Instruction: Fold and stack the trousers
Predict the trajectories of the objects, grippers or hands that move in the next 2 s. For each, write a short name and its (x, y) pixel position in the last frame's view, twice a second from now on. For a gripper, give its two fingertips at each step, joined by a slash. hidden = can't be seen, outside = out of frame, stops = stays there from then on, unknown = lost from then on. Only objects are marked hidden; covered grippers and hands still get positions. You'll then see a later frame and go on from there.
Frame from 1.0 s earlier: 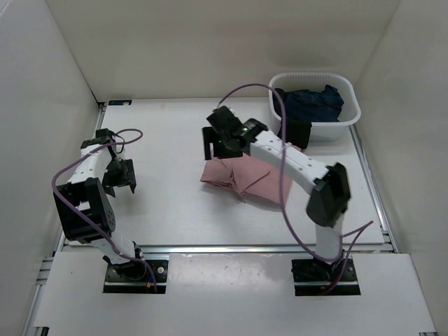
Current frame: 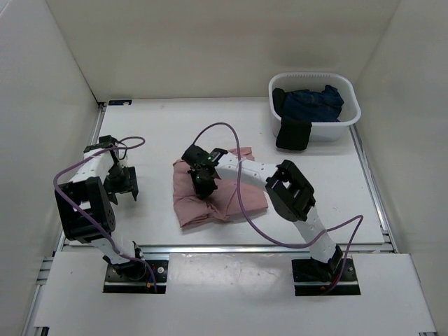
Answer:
pink trousers: (218, 188) (218, 188) (224, 179) stops
robot's left gripper: (118, 203)/(135, 199) (117, 202)/(134, 198) (113, 202)/(131, 198) (111, 202)/(129, 198) (111, 198)/(129, 194)
robot's right gripper: (201, 198)/(201, 198) (202, 167)/(202, 167) (218, 157)/(218, 157) (212, 151)/(213, 152) (286, 134)/(311, 144)

